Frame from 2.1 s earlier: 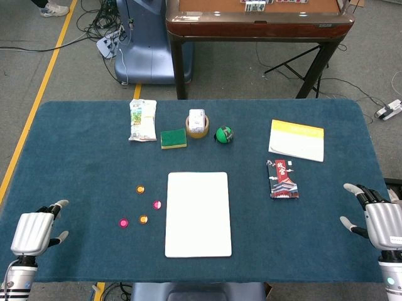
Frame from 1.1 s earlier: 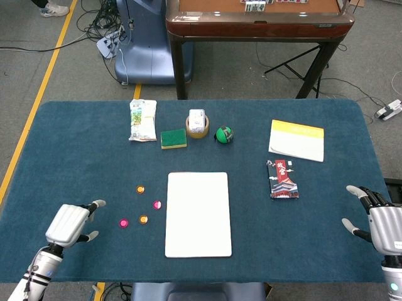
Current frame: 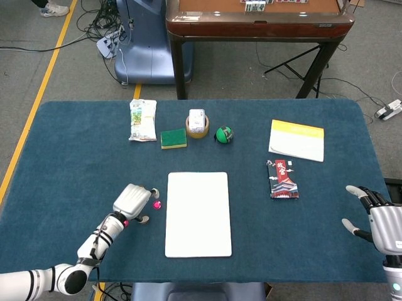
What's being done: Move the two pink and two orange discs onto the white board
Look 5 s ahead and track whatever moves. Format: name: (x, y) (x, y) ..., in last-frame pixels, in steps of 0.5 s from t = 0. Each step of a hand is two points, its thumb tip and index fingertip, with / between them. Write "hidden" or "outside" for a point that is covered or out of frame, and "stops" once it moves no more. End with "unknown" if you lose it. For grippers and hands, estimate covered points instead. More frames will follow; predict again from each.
pink disc: (157, 204) (157, 204) (157, 204) (157, 204) (157, 204) (157, 204) (157, 204) (162, 206) (171, 209) (174, 218) (176, 228)
left robot hand: (148, 218)/(157, 196) (156, 216)/(165, 196) (158, 215)/(165, 197) (157, 213)/(162, 197) (155, 211)/(158, 198) (155, 211)/(158, 198) (156, 210)/(159, 199) (160, 211)/(163, 200) (169, 215)/(174, 203) (171, 224)/(177, 212) (172, 233)/(179, 222)
right robot hand: (344, 220)/(347, 187) (344, 220)/(347, 187) (344, 220)/(348, 187) (343, 220)/(347, 187) (342, 220)/(345, 187) (342, 220)/(345, 187) (343, 220)/(346, 187) (343, 221)/(347, 188) (344, 223)/(348, 191) (343, 233)/(345, 199) (341, 238)/(342, 205)

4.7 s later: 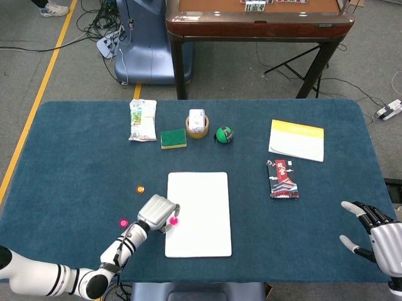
pink disc: (173, 221) (178, 232) (181, 239) stops
pink disc: (124, 223) (124, 223) (124, 223) hidden (124, 223) (124, 223) (124, 223) (124, 223) (123, 224) (126, 224) (141, 219)
left robot hand: (170, 226)/(176, 215) (174, 238)/(181, 226) (170, 243)/(178, 228) (151, 237)/(160, 216) (132, 234)/(139, 215) (124, 231)/(130, 215) (123, 230)/(127, 216) (121, 230)/(125, 217) (121, 230)/(125, 218) (124, 230)/(127, 218) (139, 225)/(142, 213)
right robot hand: (341, 236)/(342, 203) (341, 239)/(342, 206) (340, 240)/(341, 206) (339, 238)/(339, 205) (337, 236)/(336, 203) stops

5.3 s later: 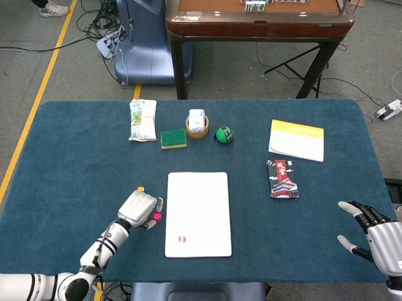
pink disc: (157, 216) (172, 219) (178, 220) stops
orange disc: (143, 219) hidden hidden hidden (143, 219) (143, 219) (143, 220) (143, 221) (151, 216) (168, 205) (188, 196)
left robot hand: (155, 222)/(159, 210) (169, 226)/(175, 213) (170, 226)/(177, 211) (158, 227)/(165, 211) (147, 226)/(152, 212) (144, 227)/(149, 212) (142, 227)/(146, 214) (142, 227)/(146, 215) (150, 222)/(154, 210) (167, 212)/(171, 200) (188, 203)/(192, 191)
right robot hand: (339, 236)/(339, 203) (343, 239)/(344, 206) (344, 240)/(346, 207) (342, 239)/(343, 206) (340, 238)/(340, 205) (339, 238)/(340, 204) (339, 238)/(339, 204) (339, 238)/(339, 204) (340, 238)/(340, 205) (345, 239)/(348, 206) (356, 238)/(363, 205)

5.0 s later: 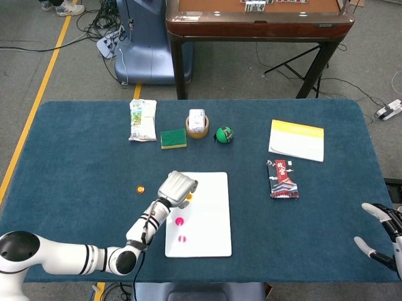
orange disc: (188, 196) (199, 198) stops
orange disc: (140, 189) (140, 189) (140, 189) hidden (140, 189) (140, 189) (140, 189) (140, 189) (140, 190) (142, 191) (152, 192)
left robot hand: (188, 203)/(192, 191) (194, 203)/(206, 182) (173, 204)/(181, 185) (156, 203)/(162, 187) (145, 200)/(149, 185) (142, 199)/(145, 184) (140, 198)/(143, 184) (139, 196)/(142, 184) (138, 196)/(141, 184) (140, 197)/(143, 185) (150, 198)/(153, 186)
right robot hand: (356, 238)/(363, 205) (363, 239)/(374, 206) (357, 238)/(365, 205) (351, 236)/(356, 203) (348, 235)/(352, 202) (347, 235)/(351, 202) (347, 235)/(351, 202) (347, 235)/(351, 202) (347, 235)/(351, 202) (347, 235)/(351, 202) (349, 235)/(354, 202)

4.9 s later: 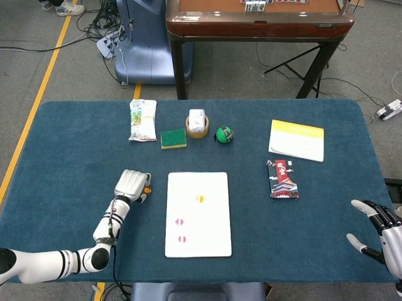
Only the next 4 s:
orange disc: (147, 190) (172, 201) (195, 212) (203, 215) (206, 213) stops
left robot hand: (145, 196)/(148, 184) (169, 207)/(173, 195) (192, 218)/(197, 206) (200, 221)/(206, 209) (203, 219)/(209, 207) (197, 218)/(207, 198) (173, 211)/(182, 191) (109, 205)/(115, 183) (75, 213)/(79, 190)
right robot hand: (348, 235)/(352, 202) (353, 235)/(360, 201) (361, 236)/(372, 204) (371, 240)/(385, 208) (371, 239)/(385, 206) (368, 238)/(382, 206) (361, 236)/(371, 203) (351, 228)/(357, 195) (348, 218)/(352, 185)

